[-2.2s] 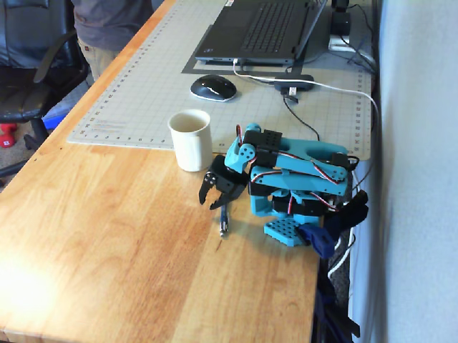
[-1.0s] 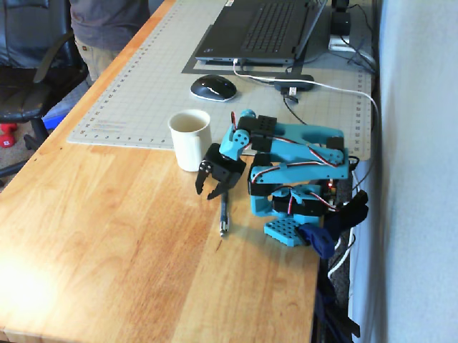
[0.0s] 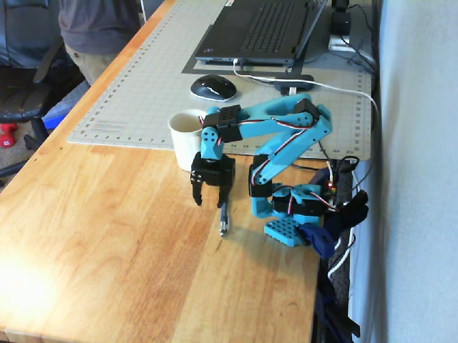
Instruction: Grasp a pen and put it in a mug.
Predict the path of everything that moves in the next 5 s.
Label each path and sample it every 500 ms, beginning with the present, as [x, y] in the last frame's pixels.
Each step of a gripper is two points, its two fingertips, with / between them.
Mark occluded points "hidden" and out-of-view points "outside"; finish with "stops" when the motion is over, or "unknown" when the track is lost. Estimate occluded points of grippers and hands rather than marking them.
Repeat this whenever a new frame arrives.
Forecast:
blue and silver pen: [225, 208] [225, 208] [225, 208] [225, 208] [222, 208] [222, 208] [222, 207] [222, 207] [208, 203] [194, 198] [155, 174]
gripper: [218, 209]/[202, 207] [228, 203]/[212, 202] [233, 206]/[213, 205] [234, 216]/[213, 218] [224, 220]/[203, 221] [223, 220]/[208, 221] [223, 220]/[213, 220] [220, 219]/[215, 219] [219, 219]/[214, 220] [197, 210]/[192, 209] [161, 195]/[157, 192]

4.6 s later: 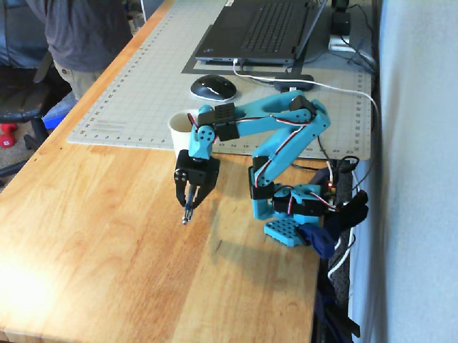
blue and silver pen: [191, 197] [146, 169] [117, 121] [123, 52] [160, 81] [170, 79] [180, 99] [190, 118] [198, 134] stops
gripper: [192, 210]/[187, 209] [150, 189]/[147, 185] [96, 107]/[97, 103] [120, 40]/[123, 37] [155, 70]/[158, 68] [165, 68]/[169, 66] [164, 89]/[167, 86] [153, 96]/[165, 86] [125, 98]/[129, 88] [115, 119]/[114, 112] [144, 160]/[143, 157]

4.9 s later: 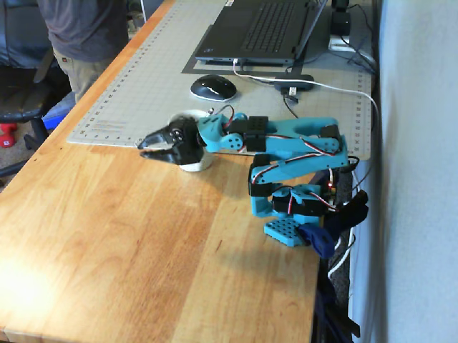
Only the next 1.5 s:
gripper: [138, 151]/[137, 148] [166, 186]/[164, 183] [210, 212]/[207, 210] [210, 212]/[207, 210]

